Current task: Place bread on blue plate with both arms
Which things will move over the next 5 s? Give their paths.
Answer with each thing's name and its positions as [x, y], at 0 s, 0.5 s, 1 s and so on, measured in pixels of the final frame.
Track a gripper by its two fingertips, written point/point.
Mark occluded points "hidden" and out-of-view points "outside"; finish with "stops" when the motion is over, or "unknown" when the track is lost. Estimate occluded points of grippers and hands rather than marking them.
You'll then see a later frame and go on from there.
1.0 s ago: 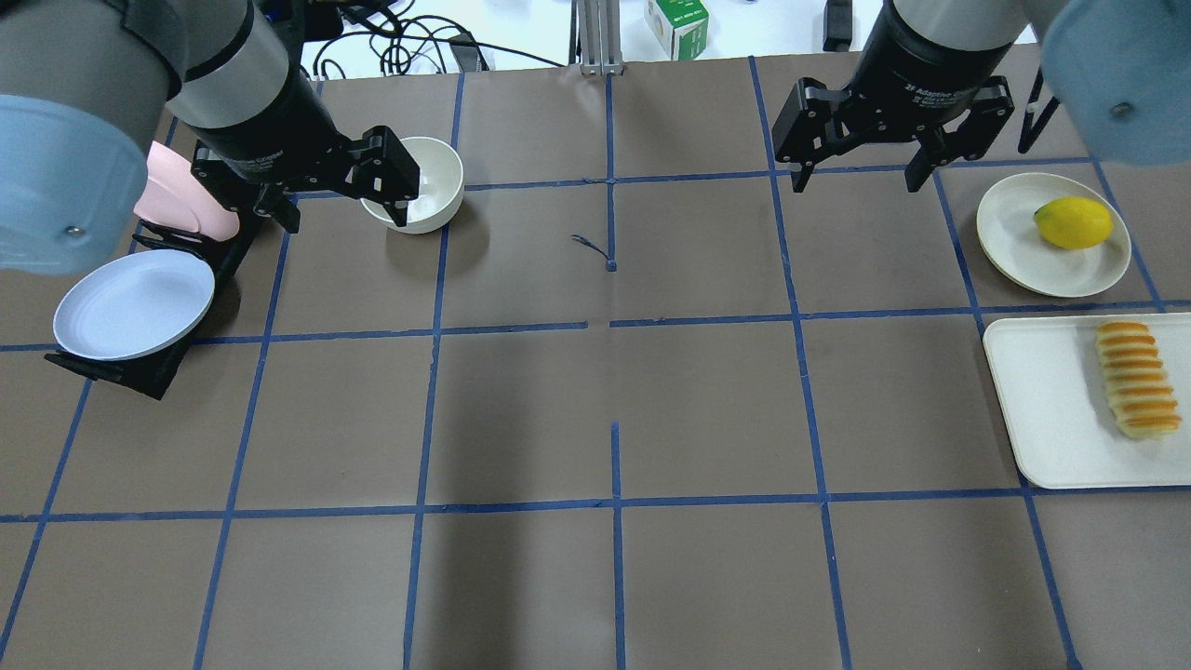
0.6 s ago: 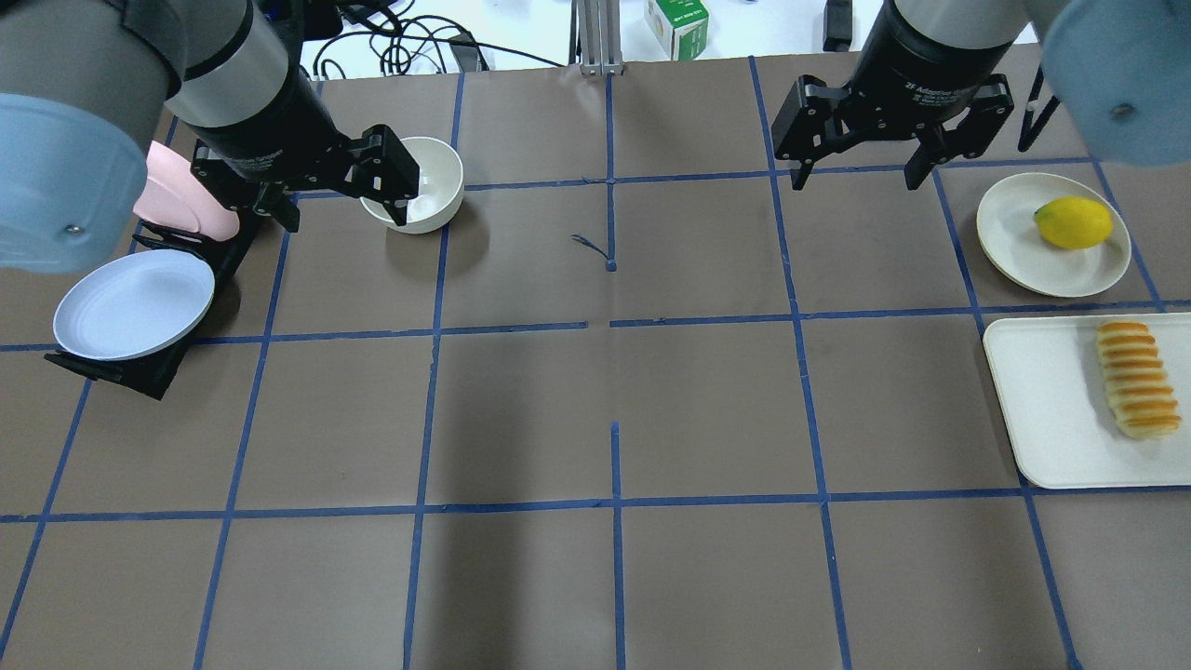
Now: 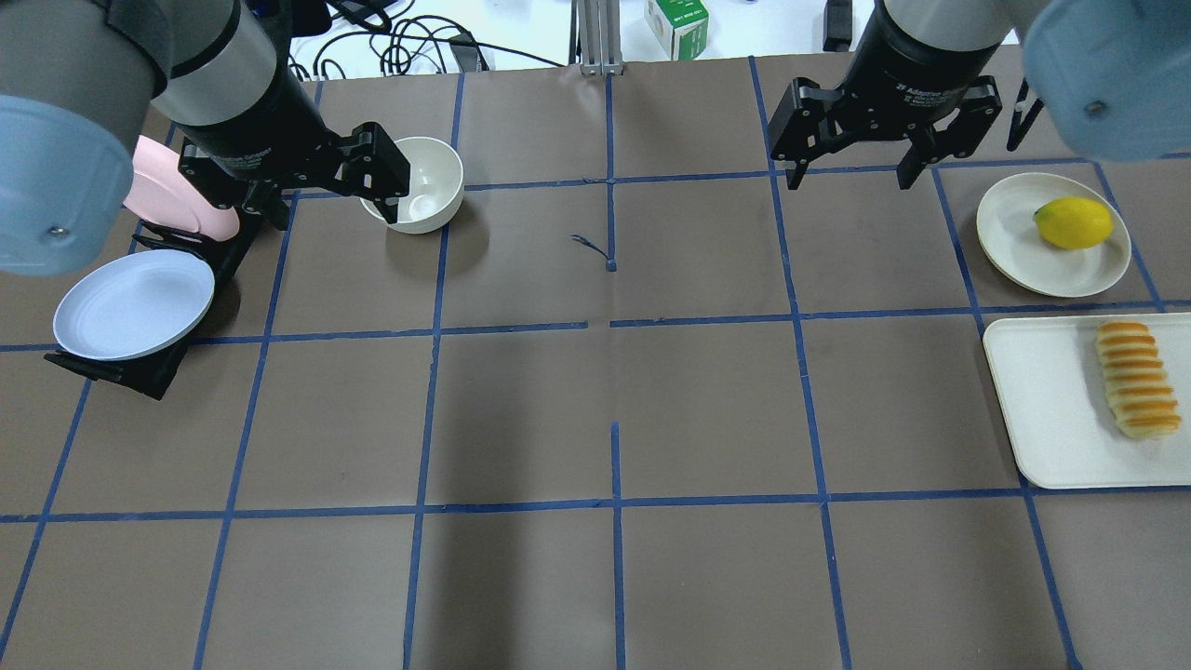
blue plate: [134, 305] [134, 305] [134, 305] [134, 305] [134, 305] [134, 305] [134, 305] [146, 309] [159, 313] [270, 310] [433, 298]
robot's left gripper: [290, 220]/[388, 213] [130, 222]/[225, 192] [5, 277]/[90, 236] outside/[49, 296] outside/[58, 325] [45, 347]/[73, 325] [67, 337]/[67, 337] [55, 336]/[55, 336] [63, 347]/[63, 347] [201, 336]/[201, 336] [357, 313]/[357, 313]
robot's right gripper: [794, 181]/[896, 181] [801, 180]/[903, 181] [862, 195]/[958, 194] [961, 238]/[1048, 232] [1039, 311]/[1123, 308] [1091, 351]/[1172, 345] [1101, 370]/[1175, 363] [1098, 384]/[1169, 378] [1094, 390]/[1164, 383] [1107, 388]/[1142, 385] [1132, 371]/[1144, 370]

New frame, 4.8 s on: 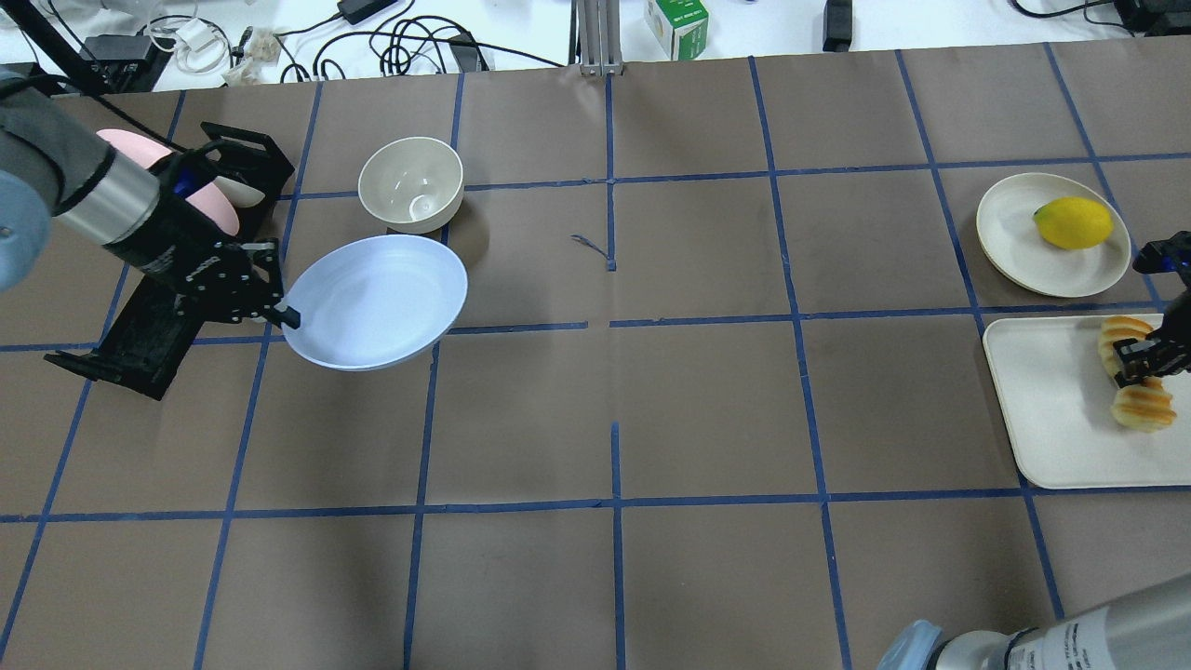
blue plate: [374, 301] [530, 293] [572, 310] [601, 331] [618, 342] stops
ridged bread loaf: [1135, 372] [1130, 328] [1035, 308] [931, 291] [822, 293] [707, 321] [615, 340] stops
robot's left gripper: [297, 323]/[297, 323] [452, 311]/[452, 311] [538, 345]/[538, 345] [547, 352]/[548, 352] [506, 335]/[549, 319] [408, 300]/[492, 286] [323, 271]/[423, 270] [314, 244]/[414, 242] [312, 243]/[412, 241] [308, 243]/[407, 240] [310, 220]/[409, 216]
robot's right gripper: [1121, 383]/[1138, 381] [1123, 343]/[1135, 341] [1046, 298]/[1058, 295] [940, 288]/[950, 285] [818, 301]/[828, 298] [705, 327]/[715, 324] [606, 346]/[616, 344] [594, 342]/[605, 340] [581, 324]/[639, 312] [640, 263]/[711, 250] [767, 222]/[861, 209]

